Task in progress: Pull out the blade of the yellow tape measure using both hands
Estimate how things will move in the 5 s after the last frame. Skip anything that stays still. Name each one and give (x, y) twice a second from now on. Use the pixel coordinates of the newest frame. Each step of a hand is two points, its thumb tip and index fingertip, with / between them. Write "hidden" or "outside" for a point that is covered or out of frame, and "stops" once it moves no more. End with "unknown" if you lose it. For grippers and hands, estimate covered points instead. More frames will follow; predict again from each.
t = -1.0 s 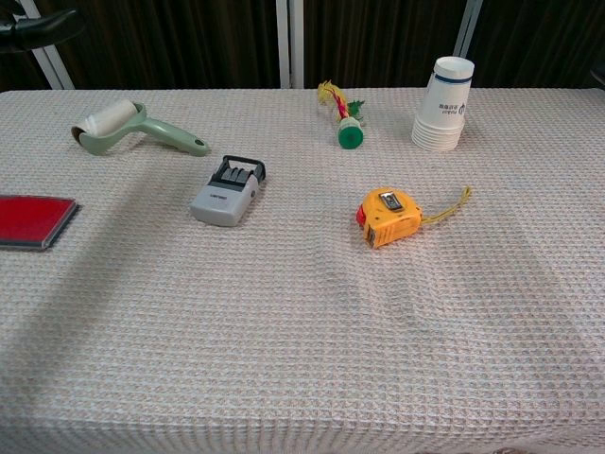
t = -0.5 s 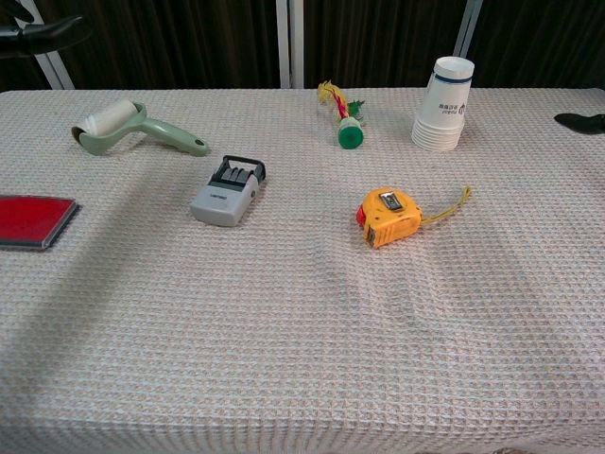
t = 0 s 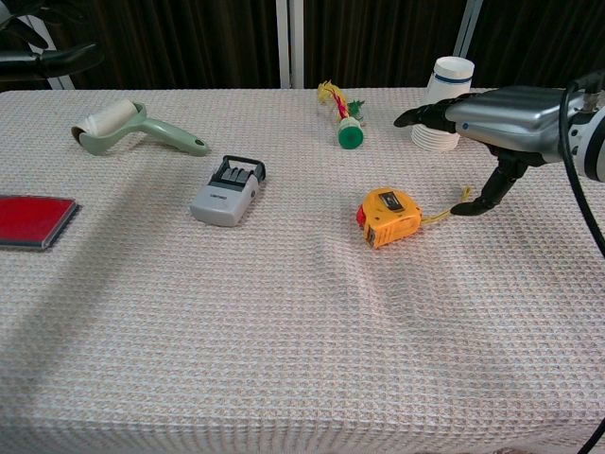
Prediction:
yellow tape measure: (389, 217) (389, 217) (389, 217) (389, 217) (390, 184) (396, 99) (359, 68) (320, 65) (309, 57) (310, 57) (310, 63)
left robot hand: (100, 52)/(85, 13) (101, 59)/(87, 26) (99, 67)/(85, 35) (98, 69)/(84, 38) (97, 70)/(82, 30) (97, 69)/(78, 9) (135, 54)/(113, 0) (223, 32)/(200, 0) (270, 32)/(254, 2) (271, 41)/(269, 8) (283, 41)/(283, 18)
right robot hand: (453, 210)/(396, 123) (422, 231)/(370, 164) (404, 236)/(365, 187) (400, 237)/(365, 192) (395, 203)/(375, 159) (391, 115)/(403, 73) (350, 82)/(375, 44) (310, 76)/(337, 42) (299, 68)/(327, 34) (299, 68)/(328, 35) (299, 72)/(328, 41)

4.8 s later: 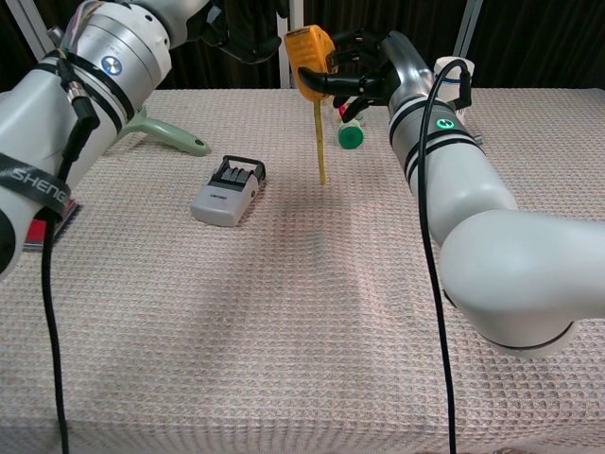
yellow tape measure: (311, 61) (310, 64) (307, 67) (305, 65) (301, 60) (297, 58) (296, 58) (294, 61) (296, 64) (307, 73) (310, 77)
left robot hand: (279, 41)/(283, 13) (290, 43)/(285, 25) (296, 43)/(286, 31) (295, 36)/(286, 26) (291, 25)/(283, 16) (286, 13)/(280, 5) (279, 3)/(275, 0) (272, 0)/(268, 0) outside outside outside
right robot hand: (301, 71)/(329, 40) (297, 74)/(326, 42) (294, 76)/(323, 44) (292, 75)/(321, 43) (290, 75)/(319, 40) (288, 75)/(317, 39) (287, 76)/(316, 40) (286, 80)/(314, 41) (289, 85)/(316, 44) (302, 93)/(326, 51) (306, 97)/(329, 55)

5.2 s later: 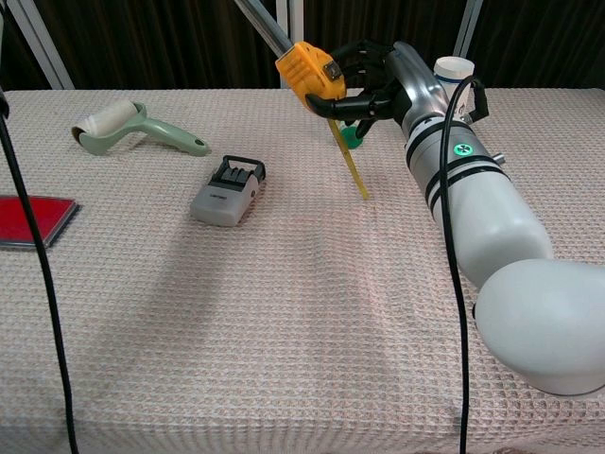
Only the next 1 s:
yellow tape measure: (311, 78) (335, 80) (370, 96)
right robot hand: (307, 97)/(331, 56) (333, 100)/(354, 59) (372, 116)/(388, 75)

